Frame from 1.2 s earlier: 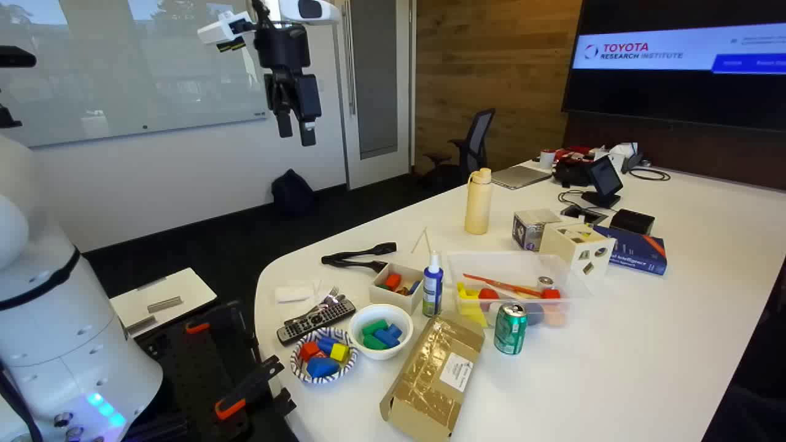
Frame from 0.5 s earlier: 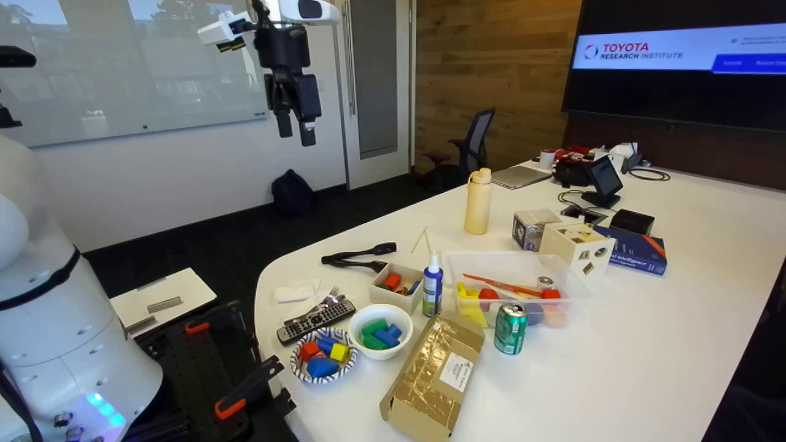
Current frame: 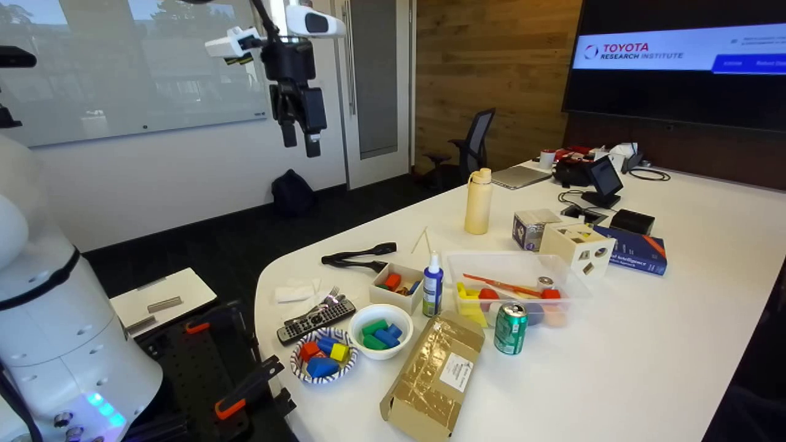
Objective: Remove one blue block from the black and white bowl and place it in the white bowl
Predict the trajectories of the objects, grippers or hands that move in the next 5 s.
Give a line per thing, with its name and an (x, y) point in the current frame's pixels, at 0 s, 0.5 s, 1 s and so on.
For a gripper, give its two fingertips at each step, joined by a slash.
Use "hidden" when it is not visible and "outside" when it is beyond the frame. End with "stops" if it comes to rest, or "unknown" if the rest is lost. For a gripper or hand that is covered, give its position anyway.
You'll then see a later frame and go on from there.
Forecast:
blue cylindrical block: (323, 367) (323, 367) (323, 367) (323, 367) (323, 367) (323, 367) (326, 362) (332, 354) (337, 346) (353, 340) (371, 334)
gripper: (315, 156)/(293, 147) (331, 260)/(308, 239) (318, 317)/(299, 290) (319, 341)/(302, 313) (324, 362)/(311, 333) (324, 377)/(312, 347) (324, 374)/(317, 356) (325, 373)/(320, 362) (330, 355)/(326, 345) (358, 328)/(353, 319) (372, 330)/(367, 322)

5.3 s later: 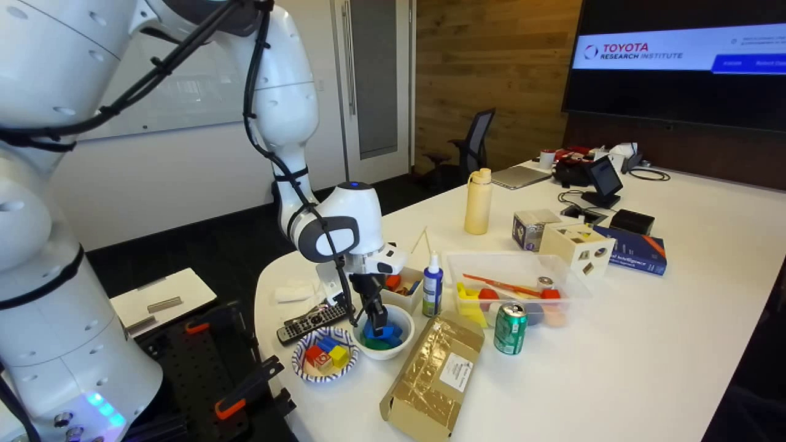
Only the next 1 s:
gripper: (379, 334)/(375, 326) (388, 335)/(380, 322) (378, 326)/(365, 305)

